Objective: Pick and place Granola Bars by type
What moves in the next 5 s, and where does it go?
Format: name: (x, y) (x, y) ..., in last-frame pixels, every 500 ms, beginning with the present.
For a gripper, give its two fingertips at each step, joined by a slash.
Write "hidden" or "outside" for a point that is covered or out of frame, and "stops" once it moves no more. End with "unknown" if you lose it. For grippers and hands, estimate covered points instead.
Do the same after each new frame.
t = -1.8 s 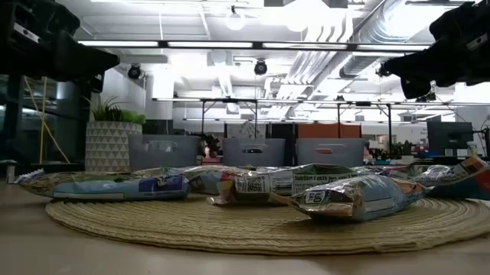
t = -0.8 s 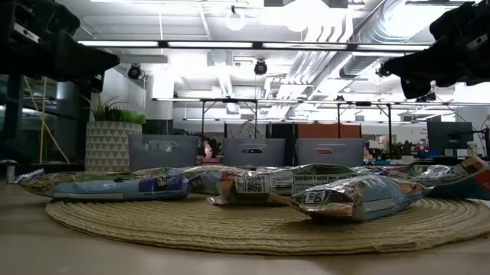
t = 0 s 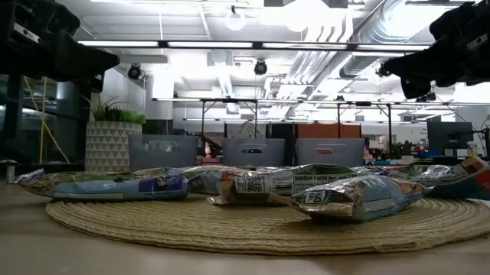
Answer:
robot's right gripper: (385, 66)/(385, 66) (385, 66)/(385, 66) (385, 66)/(385, 66) (384, 67)/(384, 67) (384, 63)/(384, 63) (386, 49)/(386, 49) outside (393, 44)/(393, 44) (455, 88)/(455, 88) (457, 137)/(465, 141) (403, 156)/(426, 171)

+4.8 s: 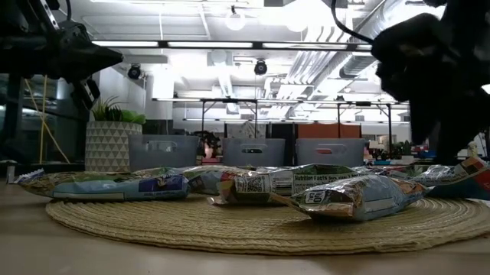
red and blue granola bar: (455, 180) (455, 180) (446, 181) (446, 181) (424, 142) (357, 52) (323, 11) (322, 62) (320, 126) (323, 147) (324, 152)
round woven placemat: (272, 218) (272, 218) (249, 218) stops
robot's right gripper: (413, 148)/(435, 163) (392, 155)/(413, 170) (386, 184)/(409, 199) (396, 187)/(409, 195) (381, 162)/(388, 169) (323, 48)/(326, 58) outside/(305, 3) (313, 61)/(315, 61) (317, 132)/(317, 130) (319, 147)/(318, 146) (324, 147)/(322, 146)

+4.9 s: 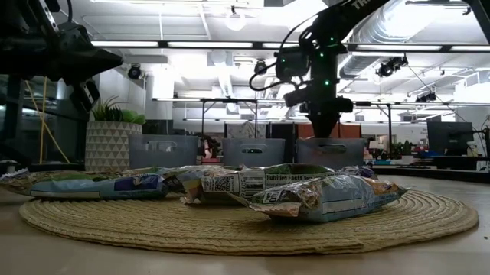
red and blue granola bar: (324, 150) (325, 156) (325, 161) hidden hidden hidden hidden hidden hidden hidden hidden
robot's right gripper: (322, 147)/(320, 146) (324, 147)/(323, 147) (322, 145)/(319, 145) (273, 71)/(271, 80) (303, 77)/(290, 86) (316, 140)/(308, 141) (306, 162)/(298, 161) (309, 176)/(299, 172) (285, 153)/(276, 150) (303, 173)/(293, 169) (302, 176)/(292, 172)

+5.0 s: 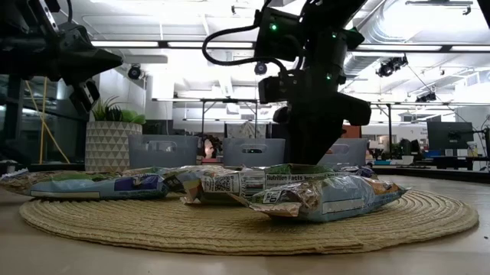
red and blue granola bar: hidden hidden hidden hidden (260, 117) (263, 77) (313, 107) (332, 138) (330, 149) (329, 158) hidden
robot's right gripper: (302, 176)/(292, 172) (302, 185)/(295, 181) (301, 184)/(297, 181) (299, 177)/(296, 175) (246, 111)/(247, 113) (266, 77)/(267, 76) (322, 112)/(323, 111) (328, 142)/(329, 141) (329, 157)/(329, 155) (327, 157)/(327, 155) (290, 103)/(291, 105)

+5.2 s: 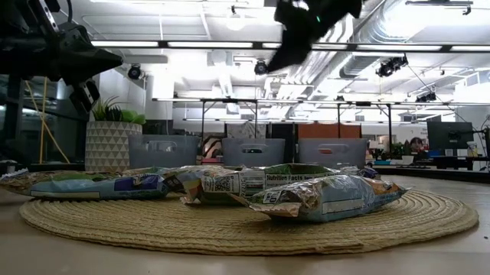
red and blue granola bar: hidden hidden hidden hidden hidden hidden hidden hidden (195, 139) (217, 105) (274, 94)
robot's right gripper: (262, 66)/(263, 71) (207, 13)/(211, 22) (186, 71)/(188, 77) (191, 139)/(191, 141) (213, 160)/(213, 161) (216, 176)/(215, 176) (217, 182)/(216, 180) (218, 180)/(218, 179) (212, 154)/(213, 155) (227, 104)/(228, 106) (295, 94)/(295, 93)

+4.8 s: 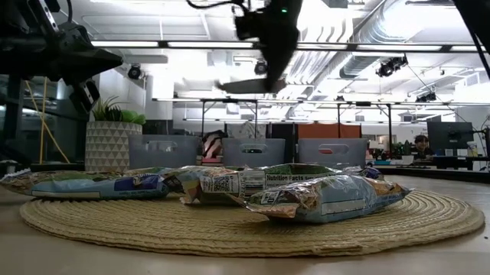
red and blue granola bar: (251, 86) (309, 106) (331, 132) (335, 155) (331, 159) stops
robot's right gripper: (270, 92)/(271, 92) (327, 106)/(327, 105) (343, 134)/(344, 134) (347, 156)/(347, 155) (340, 157)/(341, 156) (332, 150)/(335, 149) (302, 114)/(307, 116) (288, 99)/(291, 102) (237, 54)/(243, 64) outside/(195, 16) (178, 34)/(195, 48)

